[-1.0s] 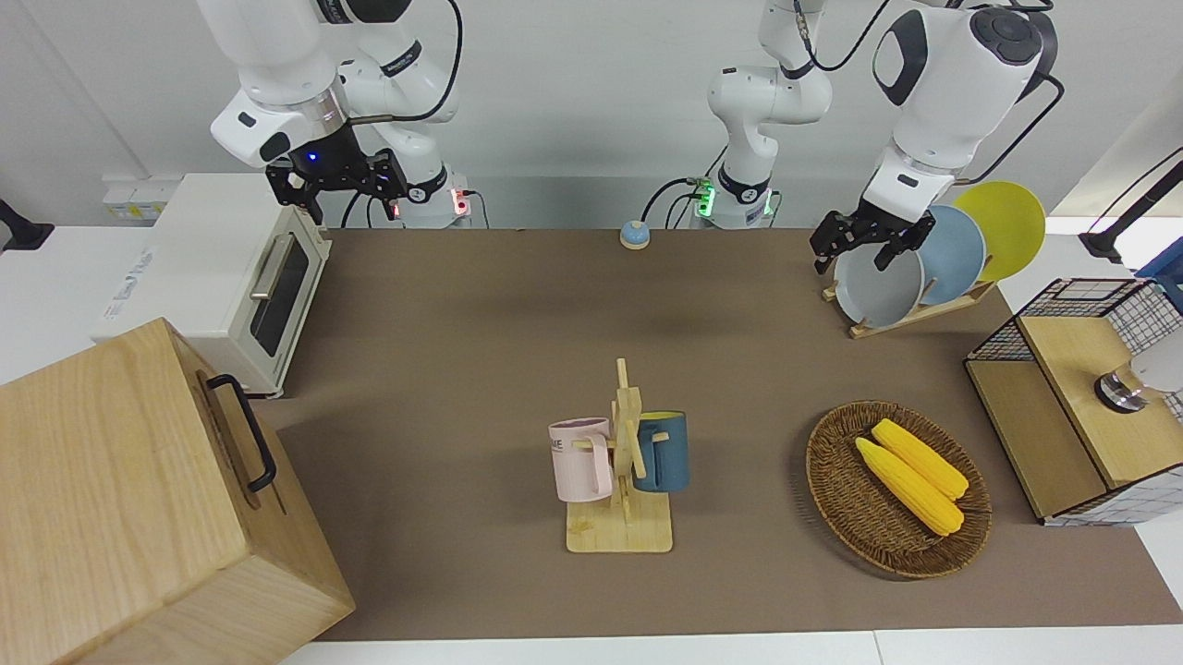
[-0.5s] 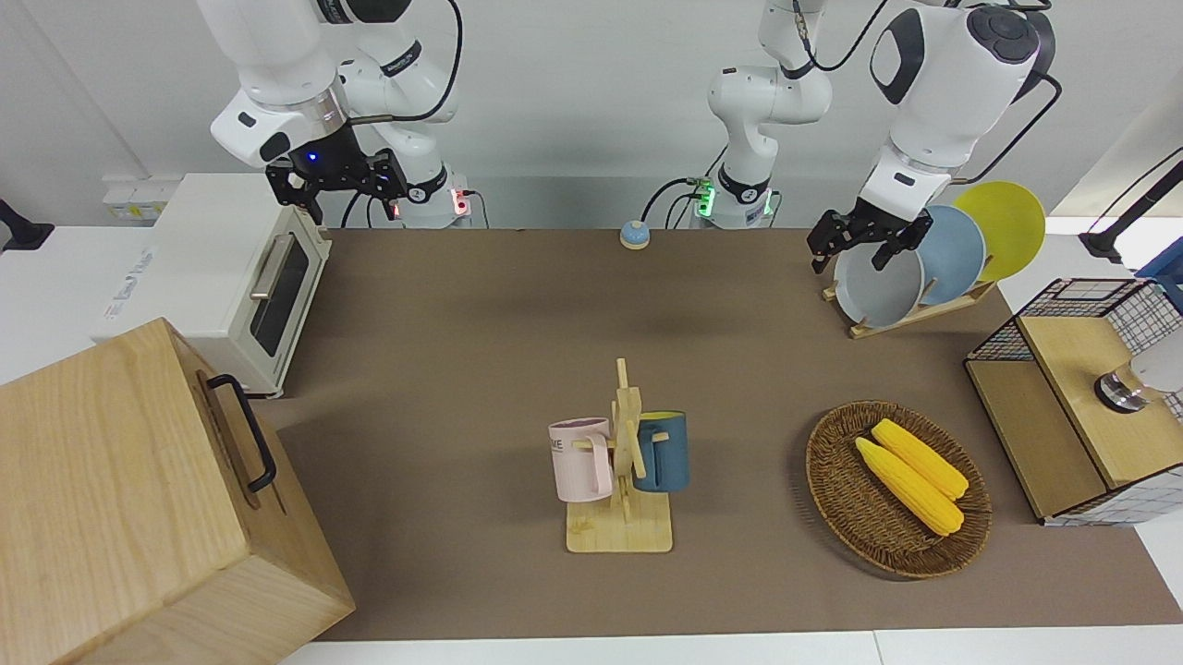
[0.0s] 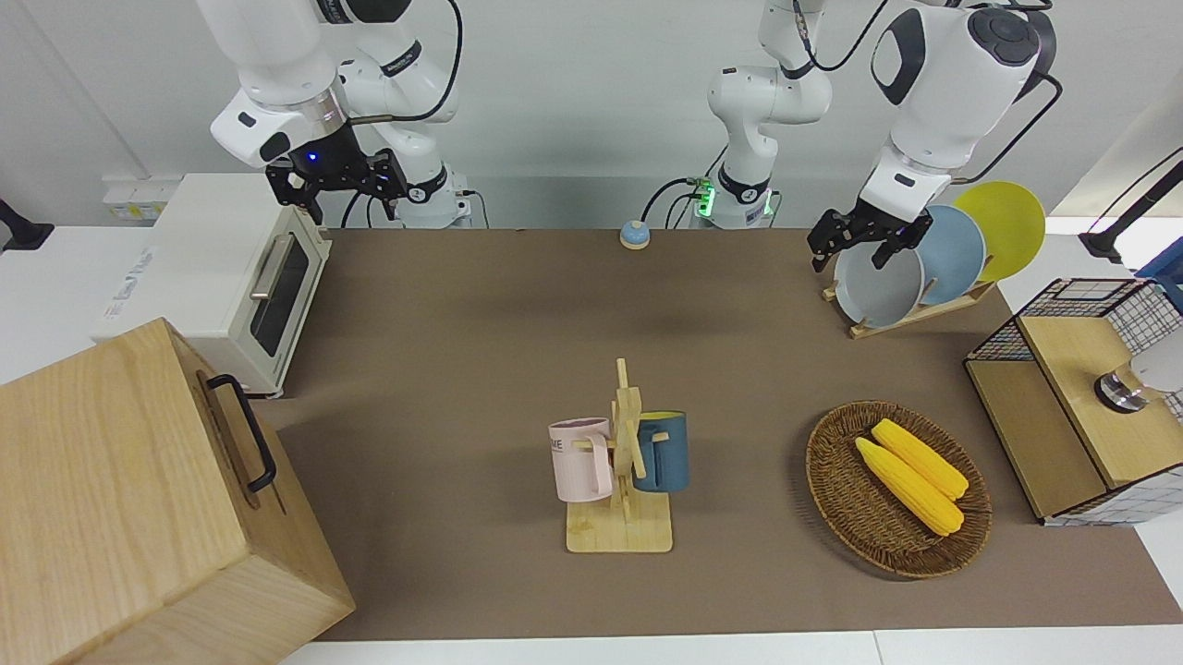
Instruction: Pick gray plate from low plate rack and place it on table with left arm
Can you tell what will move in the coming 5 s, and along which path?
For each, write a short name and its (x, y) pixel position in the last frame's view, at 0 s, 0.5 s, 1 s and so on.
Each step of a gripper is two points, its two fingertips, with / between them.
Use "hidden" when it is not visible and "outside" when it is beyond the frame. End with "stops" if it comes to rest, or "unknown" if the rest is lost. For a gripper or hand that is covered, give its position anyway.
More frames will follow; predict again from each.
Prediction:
gray plate: (880, 279) (880, 279) (880, 279) (880, 279) (880, 279) (878, 279) (882, 276) (893, 262) (908, 237) (885, 230) (824, 248)
right gripper: (817, 270)/(876, 268) (900, 247)/(957, 240) (920, 240)/(976, 233) (903, 253)/(947, 248) (885, 266)/(919, 262) (899, 264)/(907, 264) (905, 262)/(911, 262) (918, 246)/(924, 246) (935, 218)/(941, 218) (913, 208)/(919, 208) (854, 229)/(859, 229)

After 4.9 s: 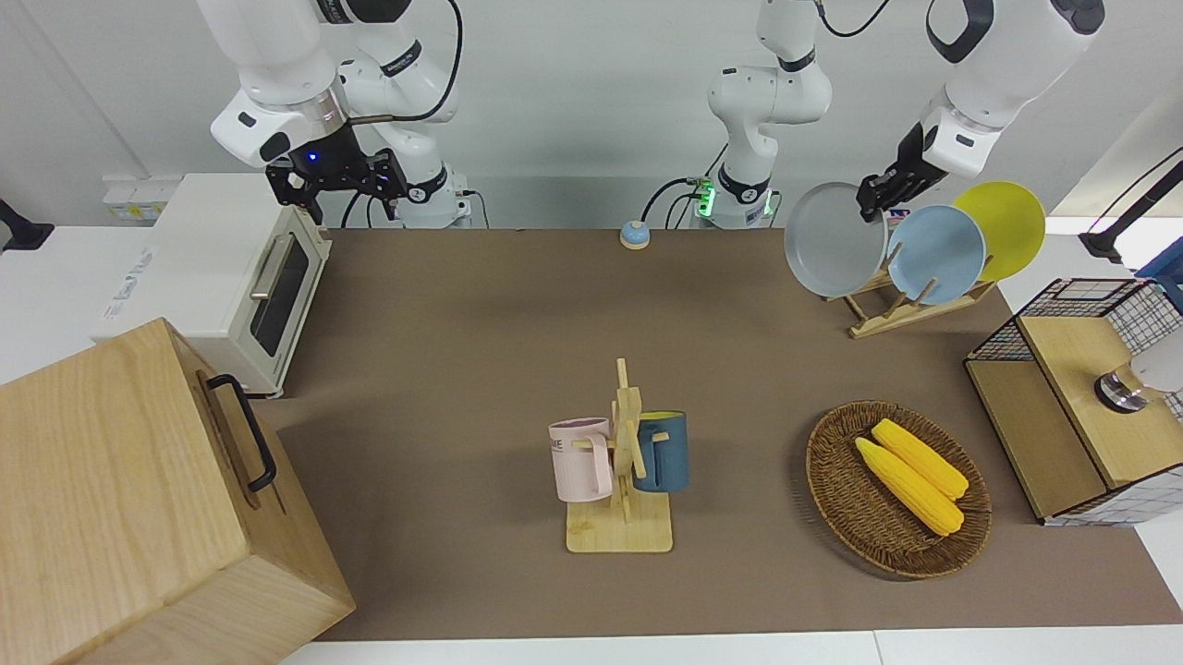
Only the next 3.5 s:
gray plate: (836, 240) (794, 270) (766, 290) (759, 300) (751, 317) (744, 334) stops
right gripper: (865, 220)/(871, 220) (822, 254)/(828, 254) (793, 277)/(799, 277) (786, 282)/(794, 281) (783, 285)/(796, 282) (779, 289)/(798, 282) (806, 279)/(849, 272) (837, 263)/(896, 256)

